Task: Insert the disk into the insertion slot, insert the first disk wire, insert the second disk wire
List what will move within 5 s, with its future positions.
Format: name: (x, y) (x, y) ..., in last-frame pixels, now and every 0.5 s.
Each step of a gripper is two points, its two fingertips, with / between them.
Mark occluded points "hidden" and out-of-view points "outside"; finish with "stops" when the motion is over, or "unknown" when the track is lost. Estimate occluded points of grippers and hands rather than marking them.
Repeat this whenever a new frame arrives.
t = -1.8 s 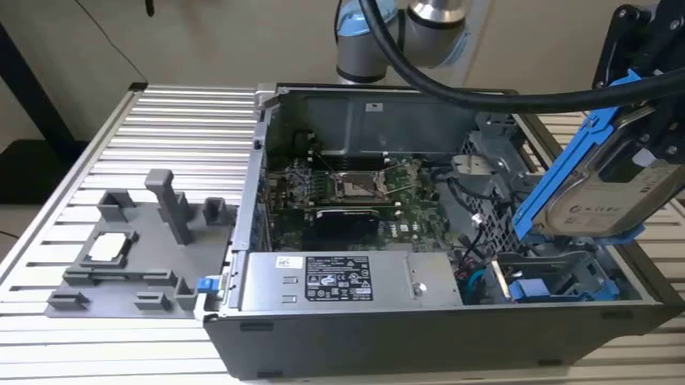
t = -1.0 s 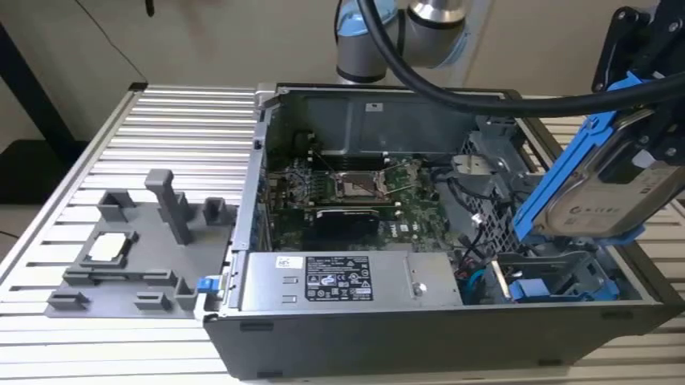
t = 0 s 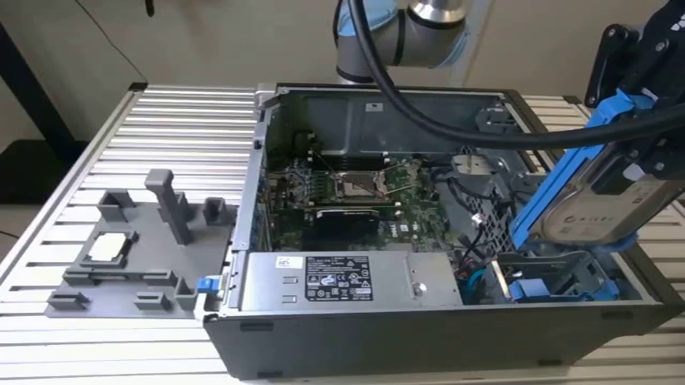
hard disk in blue caddy: (610, 184) (606, 189) (603, 193) (599, 198) (596, 202) (593, 206) (590, 210) (588, 214) (584, 218) stops
gripper: (588, 169)/(605, 189) (585, 175)/(601, 194) (582, 180)/(598, 199) (579, 184)/(596, 203) (579, 188)/(595, 207) (580, 191)/(596, 211) (578, 196)/(594, 215) (575, 200)/(590, 220) (572, 205)/(587, 224) (570, 207)/(584, 226) (568, 208)/(582, 227)

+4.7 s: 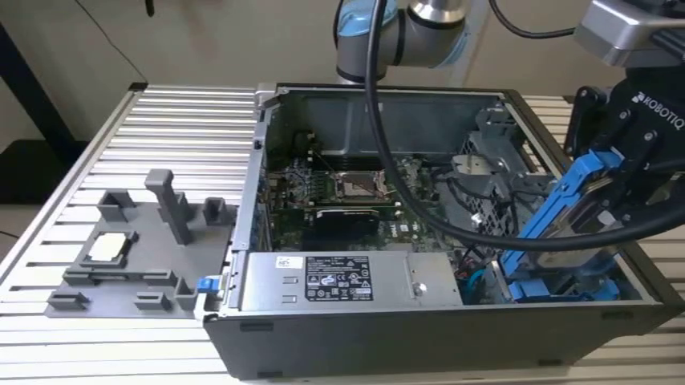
hard disk in blue caddy: (582, 221) (580, 221) (578, 223) (575, 226) (573, 229) (570, 232) (567, 236) (564, 240) (561, 244) (554, 254) (544, 274)
gripper: (569, 208)/(584, 227) (567, 207)/(581, 227) (565, 208)/(578, 227) (566, 210)/(579, 229) (565, 213)/(578, 232) (560, 217)/(573, 236) (555, 221)/(566, 239) (550, 225)/(561, 244) (545, 230)/(556, 248) stops

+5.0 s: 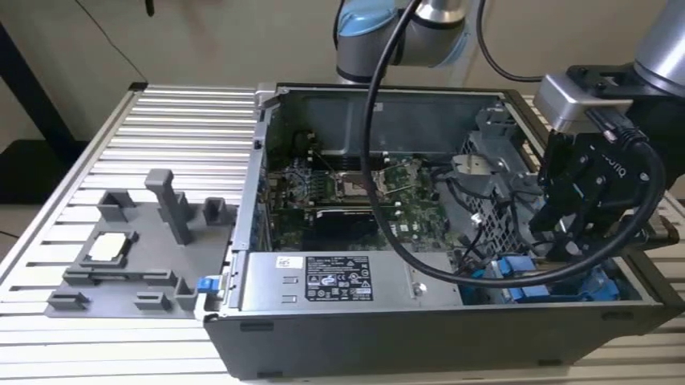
gripper: (542, 229)/(556, 253) (543, 222)/(561, 252) (553, 209)/(573, 239) (559, 205)/(578, 235) (569, 202)/(589, 231) (570, 196)/(590, 225) (567, 192)/(586, 221) stops

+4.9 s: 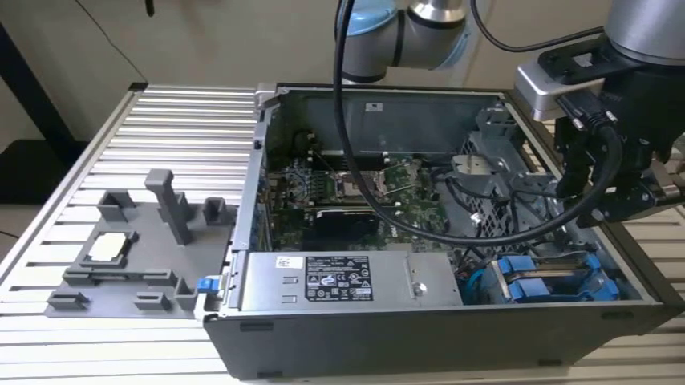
black disk wire: (531, 205) (535, 205) (536, 204) (536, 204) (536, 205) (536, 206) (537, 209) (539, 212) (540, 214) stops
gripper: (568, 193)/(587, 220) (570, 197)/(584, 217) (574, 203)/(579, 210) (575, 203)/(580, 210) (574, 206)/(579, 213) (574, 208)/(579, 215) (574, 210)/(579, 217) (578, 214)/(583, 222) (582, 221)/(588, 229) (579, 227)/(584, 234) (574, 226)/(579, 234)

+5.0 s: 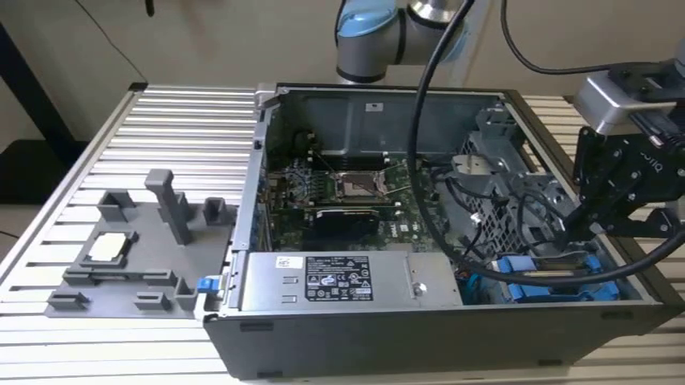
gripper: (574, 226)/(579, 234) (577, 228)/(581, 235) (575, 232)/(579, 239) (574, 237)/(578, 244) (574, 240)/(578, 247) (573, 243)/(578, 250) (573, 244)/(577, 252) (572, 245)/(576, 253) (571, 246)/(575, 254) (570, 248)/(574, 255) (567, 251)/(571, 258)

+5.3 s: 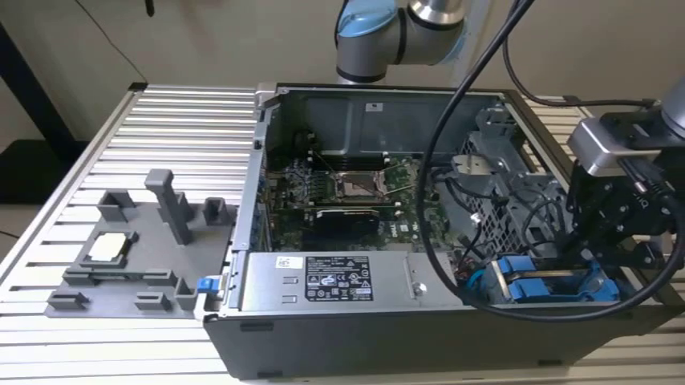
gripper: (566, 251)/(571, 258) (566, 249)/(572, 259) (572, 240)/(580, 253) (582, 229)/(590, 243) (587, 223)/(596, 237) (585, 220)/(594, 234) (579, 212)/(587, 225) (571, 202)/(579, 214) (567, 200)/(574, 213) (554, 201)/(562, 213) (540, 201)/(546, 213)

